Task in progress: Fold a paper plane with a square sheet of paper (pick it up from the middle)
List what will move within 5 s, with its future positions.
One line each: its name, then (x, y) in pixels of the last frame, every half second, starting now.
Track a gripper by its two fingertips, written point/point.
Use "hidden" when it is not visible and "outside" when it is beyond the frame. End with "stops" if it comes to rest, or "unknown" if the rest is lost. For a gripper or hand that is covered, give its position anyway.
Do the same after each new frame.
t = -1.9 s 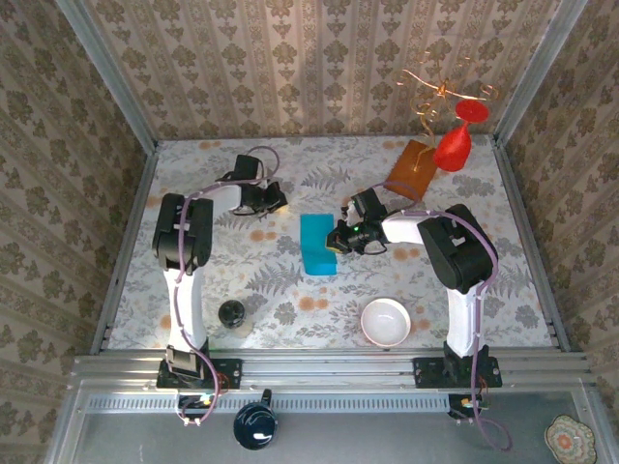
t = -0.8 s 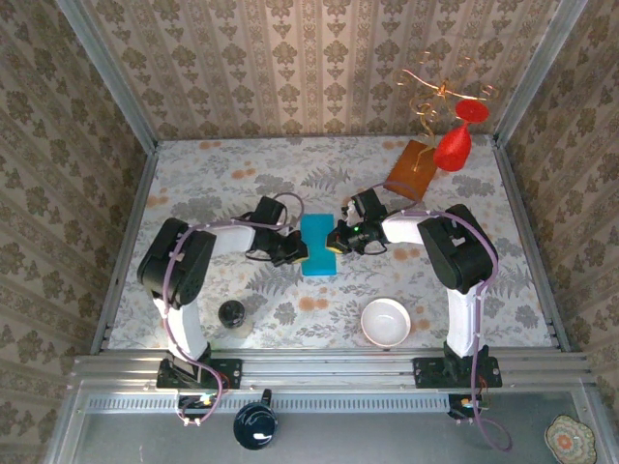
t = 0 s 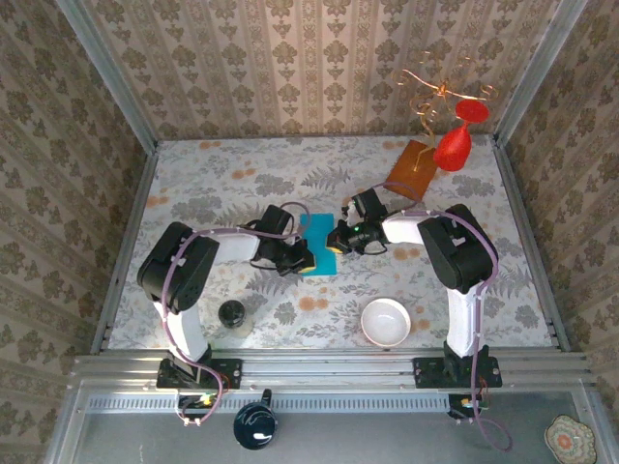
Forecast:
robot's left gripper: (313, 267)/(314, 267) (295, 267)/(295, 267) (314, 269)/(314, 269) (295, 272)/(297, 271) (310, 240)/(316, 238) (315, 241)/(320, 238) (312, 242)/(317, 240) (313, 243)/(318, 241) (313, 243)/(318, 241) (312, 243)/(318, 241) (312, 232)/(315, 231)
robot's right gripper: (331, 248)/(331, 249) (331, 248)/(331, 249) (331, 248)/(331, 249) (331, 247)/(332, 247) (335, 233)/(342, 237) (347, 257)/(356, 262) (340, 264)/(348, 269) (339, 269)/(346, 273) (336, 265)/(340, 268) (341, 267)/(342, 268) (342, 266)/(342, 267)

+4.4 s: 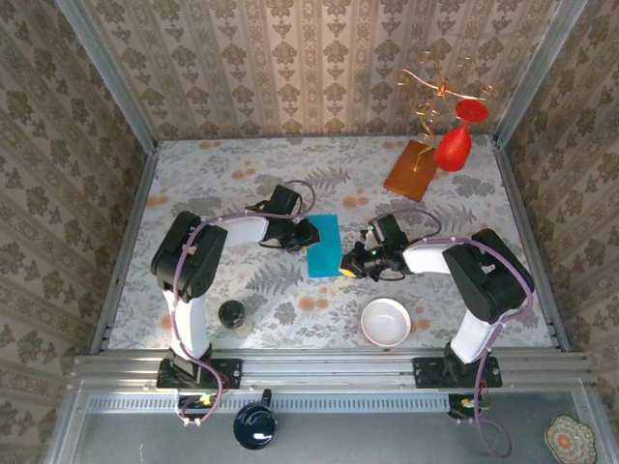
robot's left gripper: (313, 243)/(318, 241) (312, 229)/(316, 228) (311, 237)/(313, 237) (312, 237)/(313, 237) (312, 237)/(312, 237) (312, 237)/(313, 237) (312, 237)/(313, 237) (312, 237)/(313, 237) (312, 237)/(313, 237) (313, 237)/(313, 237) (300, 225)/(305, 223)
robot's right gripper: (341, 268)/(341, 268) (342, 266)/(343, 267) (334, 258)/(334, 258) (321, 250)/(321, 250) (320, 249)/(321, 249) (319, 249)/(320, 250) (320, 249)/(320, 250) (319, 248)/(319, 248) (319, 249)/(320, 249) (319, 250)/(320, 250) (316, 246)/(320, 249)

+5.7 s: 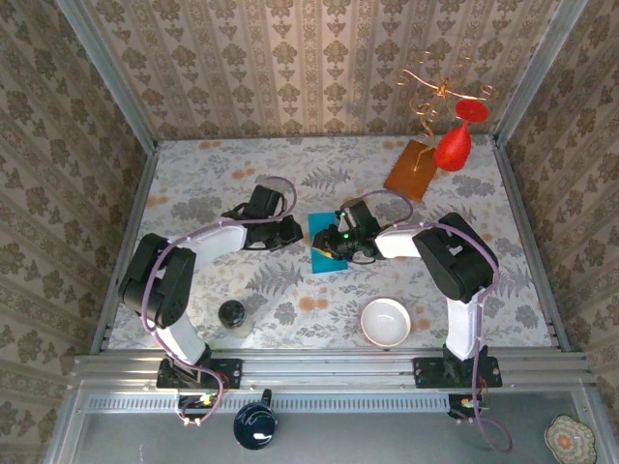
robot's left gripper: (297, 237)/(301, 236) (306, 241)/(308, 240) (316, 245)/(316, 244) (316, 242)/(317, 242) (314, 245)/(314, 245) (314, 245)/(314, 245) (314, 245)/(314, 245) (321, 246)/(322, 246) (326, 264)/(327, 264) stops
robot's right gripper: (315, 244)/(321, 248) (316, 245)/(321, 248) (320, 249)/(321, 249) (320, 249)/(321, 249) (320, 249)/(321, 249) (323, 243)/(323, 243) (331, 249)/(332, 250) stops

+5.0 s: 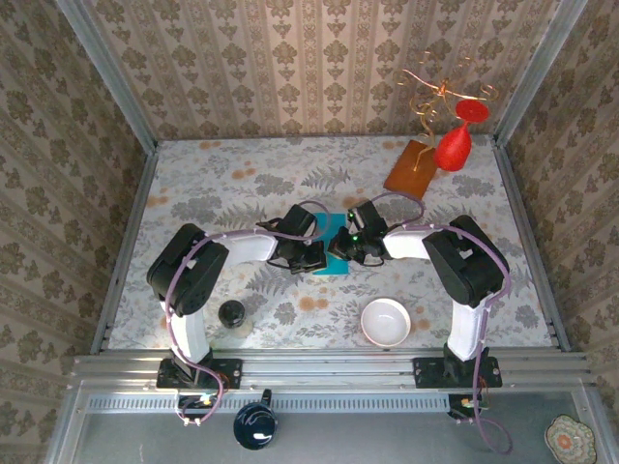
robot's left gripper: (323, 266)/(324, 266) (323, 265)/(324, 264) (322, 266)/(323, 266) (318, 271)/(318, 271) (309, 271)/(310, 271) (316, 263)/(317, 263) (314, 265)/(314, 265) (314, 265)/(314, 265) (314, 265)/(314, 265) (317, 264)/(318, 264) (315, 269)/(316, 269)

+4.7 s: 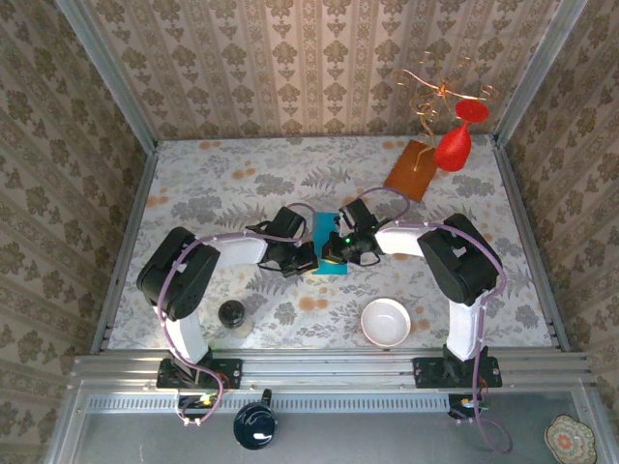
teal paper sheet: (330, 244) (330, 244) (330, 244) (330, 244) (330, 244) (330, 244) (330, 244) (329, 244) (323, 226) (317, 204) (310, 192)
robot's left gripper: (316, 268)/(316, 268) (315, 269)/(315, 268) (316, 268)/(316, 268) (319, 243)/(323, 241) (313, 247)/(316, 246) (312, 249)/(316, 248) (312, 249)/(316, 248) (312, 250)/(316, 248) (298, 235)/(306, 231) (289, 224)/(304, 210) (304, 213)/(312, 205)
robot's right gripper: (325, 256)/(325, 257) (339, 243)/(340, 244) (358, 225)/(359, 225) (344, 240)/(351, 245) (338, 242)/(346, 248) (335, 243)/(342, 248) (338, 243)/(344, 247) (330, 242)/(333, 245) (330, 236)/(331, 237) (323, 200)/(323, 200) (316, 190)/(316, 190)

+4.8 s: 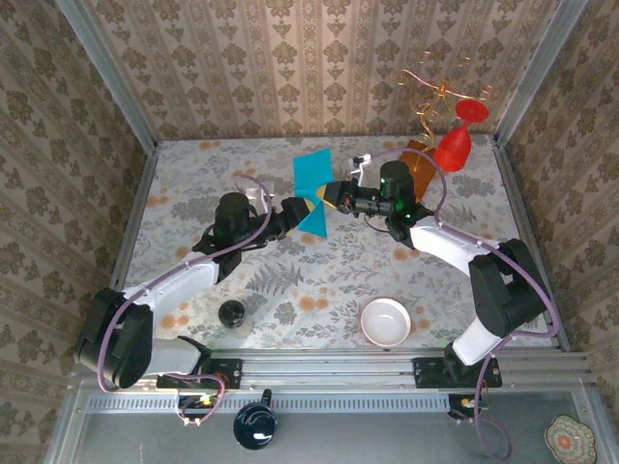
teal paper sheet: (312, 191) (307, 192) (302, 193) (292, 193) (284, 201) (301, 231) (303, 235) (303, 235) (308, 241) (312, 246) (312, 246)
robot's left gripper: (301, 217)/(312, 206) (305, 210)/(311, 205) (303, 202)/(304, 200) (283, 205)/(284, 205) (279, 218)/(279, 218) (299, 239)/(309, 243) (274, 227)/(294, 223) (221, 244)/(248, 227) (228, 246)/(254, 230) (258, 249)/(281, 236) (282, 258)/(298, 248)
robot's right gripper: (317, 191)/(317, 192) (316, 189)/(316, 190) (328, 185)/(332, 191) (360, 187)/(369, 194) (375, 196)/(385, 204) (384, 199)/(395, 208) (342, 216)/(353, 222) (296, 242)/(307, 244) (302, 252)/(313, 252) (312, 255)/(324, 253) (315, 247)/(324, 249)

